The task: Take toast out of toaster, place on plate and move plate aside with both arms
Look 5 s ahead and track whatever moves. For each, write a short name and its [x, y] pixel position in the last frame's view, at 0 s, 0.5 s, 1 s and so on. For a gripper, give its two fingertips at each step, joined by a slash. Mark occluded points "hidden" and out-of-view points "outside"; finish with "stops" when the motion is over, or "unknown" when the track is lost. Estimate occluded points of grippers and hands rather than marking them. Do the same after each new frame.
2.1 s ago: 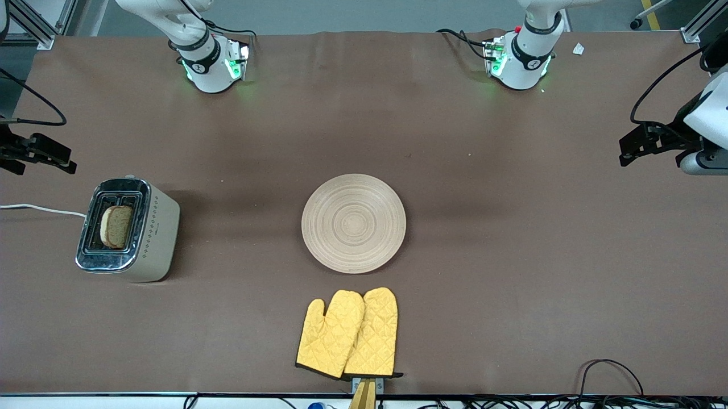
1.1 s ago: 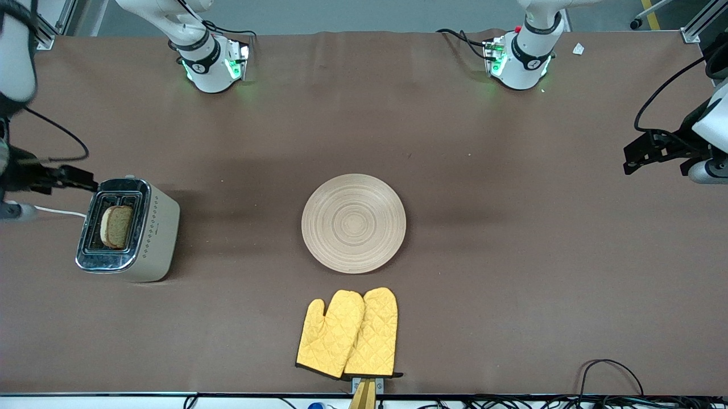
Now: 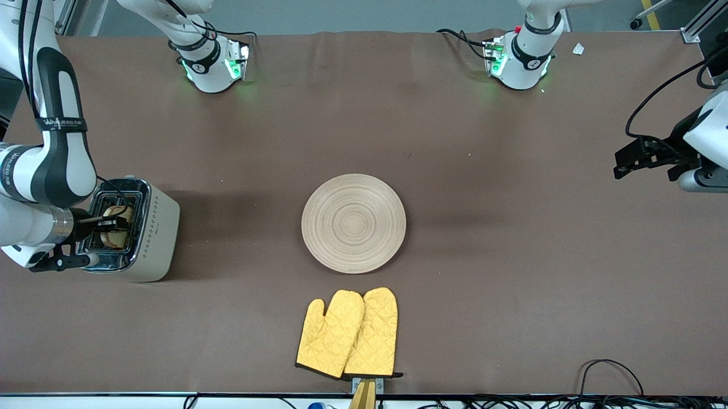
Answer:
slice of toast: [119, 226] [113, 227] [124, 224] [200, 218] [305, 211] [359, 212] [349, 223] [344, 226] stops
robot's left gripper: [618, 175]/[667, 177] [605, 178]/[650, 181] [598, 194]/[636, 197] [606, 198]/[641, 200] [601, 197]/[635, 200] [584, 195]/[617, 200] [522, 207]/[548, 216] [477, 227]/[496, 237] [433, 236]/[443, 244] [397, 233]/[406, 240] [396, 229]/[401, 233]
robot's right gripper: [104, 229]/[124, 226] [104, 229]/[111, 228] [95, 223]/[101, 222] [188, 226]/[194, 225] [325, 206]/[328, 205] [357, 213]/[360, 213] [333, 225]/[343, 224] [305, 223]/[332, 223] [227, 216]/[262, 214] [110, 167]/[154, 166] [12, 148]/[63, 143]

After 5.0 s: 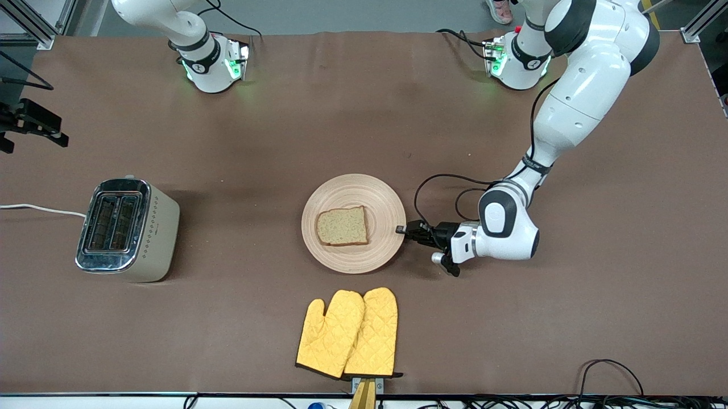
slice of toast: [342, 226] [348, 229] [359, 234] [442, 259] [503, 263] [524, 261] stops
round wooden plate: [354, 224] [360, 228] [372, 233] [456, 258] [517, 262] [537, 258] stops
robot's left gripper: [396, 229]/[401, 234] [396, 229]/[397, 230] [415, 239]/[416, 240] [510, 257]/[511, 258] [570, 254]/[570, 255] [584, 248]/[584, 248] [581, 253]/[581, 254] [604, 261]/[610, 262] [638, 269]/[660, 265] [645, 260]/[680, 258] [646, 214]/[696, 214]

